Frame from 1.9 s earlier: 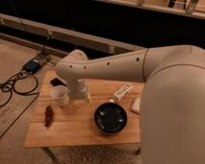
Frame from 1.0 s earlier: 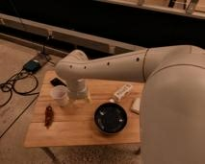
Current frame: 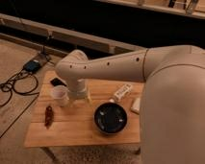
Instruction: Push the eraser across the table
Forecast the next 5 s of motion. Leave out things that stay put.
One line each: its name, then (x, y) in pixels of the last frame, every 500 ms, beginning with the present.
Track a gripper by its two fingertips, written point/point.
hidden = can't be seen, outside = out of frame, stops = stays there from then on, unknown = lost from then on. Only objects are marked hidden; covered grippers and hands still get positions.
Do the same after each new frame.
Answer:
robot's right gripper: (72, 108)/(92, 105) (72, 108)/(92, 105) (73, 103)/(92, 100) (75, 93)/(91, 89) (72, 88)/(87, 83) (71, 86)/(86, 82) (68, 86)/(82, 82) (61, 88)/(75, 83) (55, 88)/(69, 83) (52, 89)/(65, 82) (54, 88)/(66, 81)

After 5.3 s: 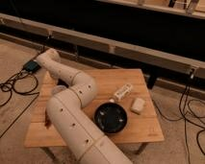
black eraser: (63, 84) (70, 83) (72, 81) (73, 79) (73, 79) (73, 79) hidden (71, 80) stops
robot's right gripper: (57, 87)/(69, 80) (63, 87)/(76, 80) (70, 84)/(83, 78) (69, 83)/(82, 79) (62, 83)/(76, 80) (59, 82)/(72, 77) (55, 84)/(68, 78) (53, 84)/(67, 79) (52, 81)/(65, 76) (50, 82)/(64, 77) (49, 83)/(63, 79)

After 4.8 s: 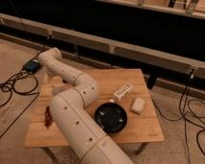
black eraser: (71, 80) (71, 80) hidden hidden hidden hidden (93, 74) (97, 74) (102, 74) (106, 74) (110, 73)
robot's right gripper: (49, 83)/(63, 78) (49, 84)/(62, 79) (50, 85)/(64, 80) (57, 84)/(70, 79) (63, 83)/(75, 78) (67, 82)/(80, 78) (72, 80)/(85, 77) (76, 79)/(89, 77) (81, 78)/(94, 77) (85, 78)/(98, 77) (89, 77)/(102, 77)

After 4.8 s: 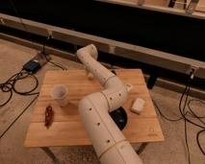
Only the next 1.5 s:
black eraser: (109, 73) (112, 73) (115, 72) (117, 72)
robot's right gripper: (88, 77)/(101, 77) (91, 77)/(104, 77) (96, 77)/(109, 77) (100, 77)/(113, 78)

